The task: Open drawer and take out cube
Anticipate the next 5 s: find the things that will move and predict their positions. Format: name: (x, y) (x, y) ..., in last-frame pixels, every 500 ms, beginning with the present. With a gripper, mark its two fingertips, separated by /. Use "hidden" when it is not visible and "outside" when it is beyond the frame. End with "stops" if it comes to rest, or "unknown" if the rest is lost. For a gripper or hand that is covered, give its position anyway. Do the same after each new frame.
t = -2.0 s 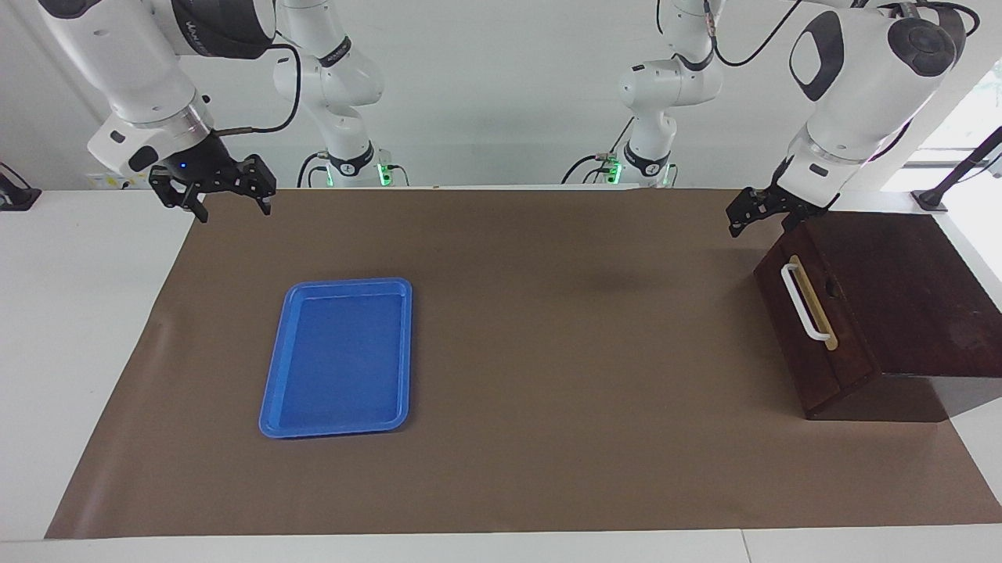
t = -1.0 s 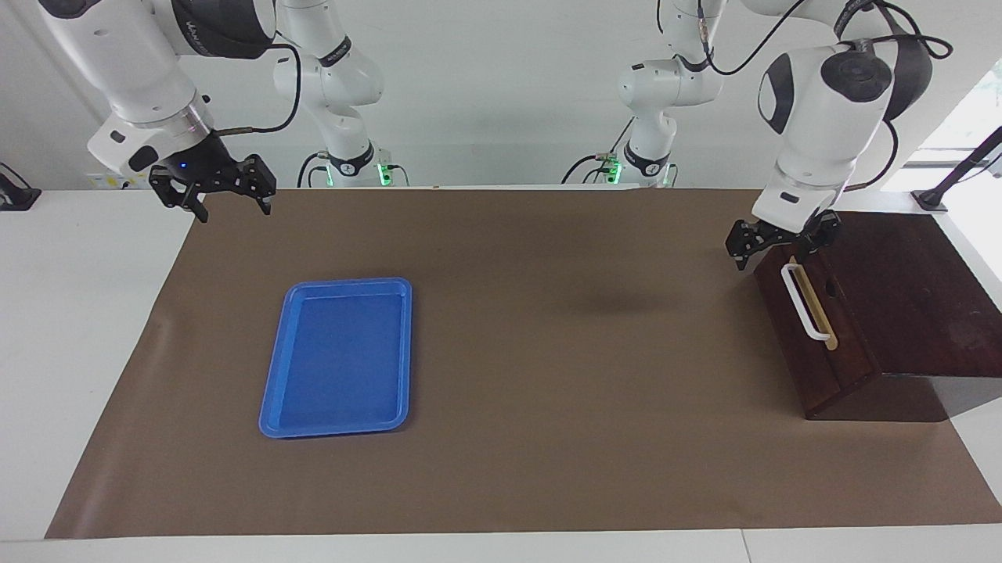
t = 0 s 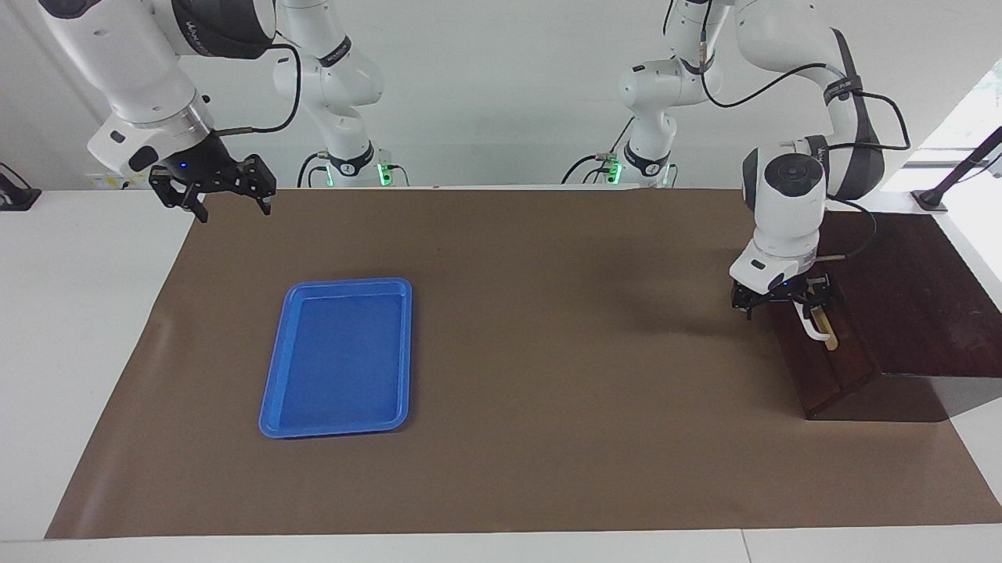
wooden drawer with white handle: (855, 305) (855, 305) (855, 305) (855, 305) (821, 306) (801, 306) stops
robot's left gripper: (753, 317)/(805, 315) (757, 321)/(809, 320) (766, 321)/(820, 320) (765, 323)/(818, 323) (722, 329)/(773, 329) (695, 329)/(745, 328) (697, 324)/(747, 322) (753, 303)/(802, 293) (786, 301)/(826, 285) (780, 298)/(815, 278) (785, 299)/(815, 281)

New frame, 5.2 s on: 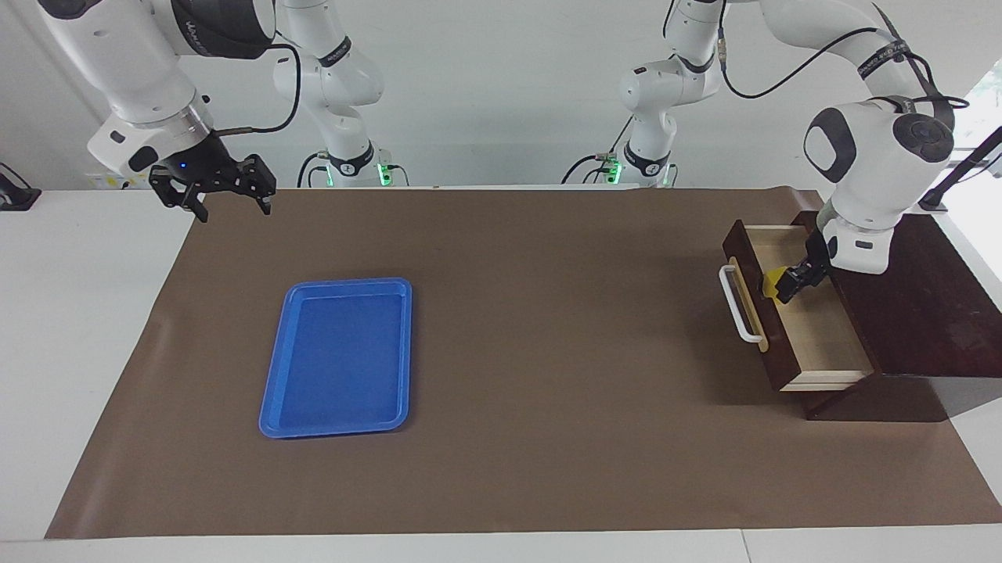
yellow cube: (777, 283) (777, 283) (777, 283) (775, 281) (775, 281) (775, 281) (776, 281) (777, 281) (778, 281) (788, 281) (747, 270)
robot's left gripper: (785, 299)/(813, 283) (790, 300)/(817, 284) (785, 304)/(811, 290) (794, 299)/(795, 298) (786, 302)/(804, 292) (782, 305)/(801, 274) (790, 307)/(791, 268) (786, 298)/(782, 259) (783, 298)/(776, 262) (803, 296)/(796, 273) (793, 277)/(783, 254)

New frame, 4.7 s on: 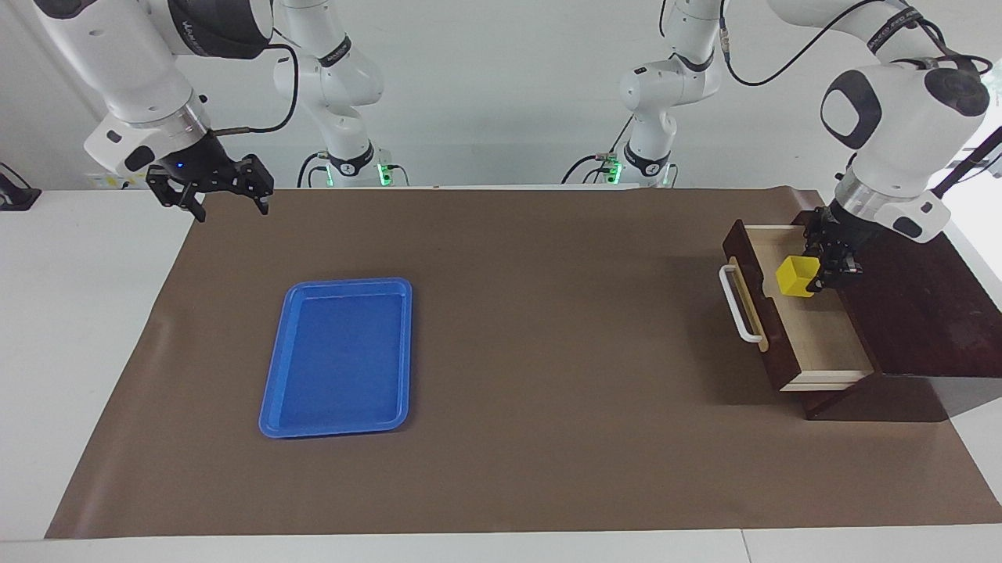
yellow cube: (797, 275) (716, 266) (620, 257) (557, 252) (555, 254) (551, 255) stops
robot's left gripper: (814, 289)/(806, 266) (740, 279)/(730, 255) (608, 263)/(601, 241) (572, 265)/(564, 243) (568, 264)/(560, 242) (566, 267)/(558, 245) stops
robot's right gripper: (204, 217)/(263, 210) (206, 217)/(264, 210) (232, 213)/(283, 216) (307, 204)/(342, 224) (392, 227)/(414, 258) (449, 238)/(467, 273) (497, 247)/(515, 284) (522, 250)/(539, 286) (528, 253)/(540, 292) (540, 247)/(554, 285) (539, 248)/(553, 286)

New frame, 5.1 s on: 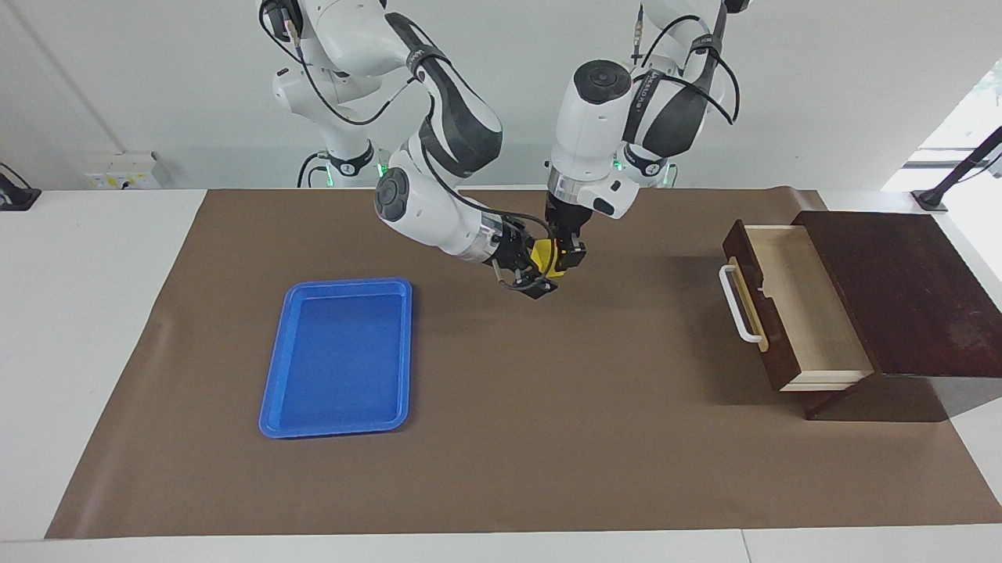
wooden drawer with white handle: (798, 306) (798, 306) (798, 306) (798, 306) (798, 306) (800, 306) (819, 305) (855, 305) stops
yellow cube: (546, 258) (549, 260) (549, 260) (548, 260) (534, 271) (470, 291) (386, 310) (365, 316) stops
robot's left gripper: (561, 269)/(553, 248) (563, 271)/(555, 249) (564, 272)/(556, 250) (565, 274)/(556, 247) (604, 290)/(589, 252) (706, 318)/(691, 278) (790, 325)/(773, 286) (829, 319)/(815, 281) (796, 293)/(802, 257) (747, 239)/(785, 216) (722, 232)/(768, 223)
robot's right gripper: (539, 248)/(552, 287) (544, 255)/(553, 281) (545, 257)/(553, 279) (545, 257)/(553, 280) (542, 260)/(550, 282) (463, 289)/(468, 314) (382, 308)/(386, 331) (364, 312)/(368, 333) (369, 313)/(372, 334) (370, 312)/(373, 333) (369, 303)/(374, 338)

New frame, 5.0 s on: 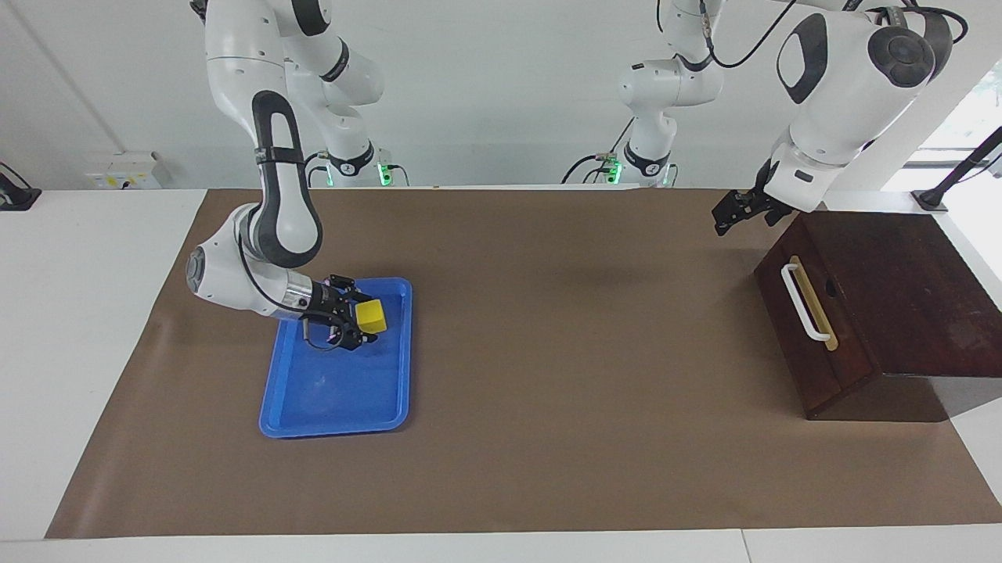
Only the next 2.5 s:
robot's right gripper: (369, 302)/(374, 338) (361, 282)/(366, 319) (325, 242)/(338, 275) (276, 220)/(313, 235) (215, 211)/(273, 207) (210, 219)/(269, 212)

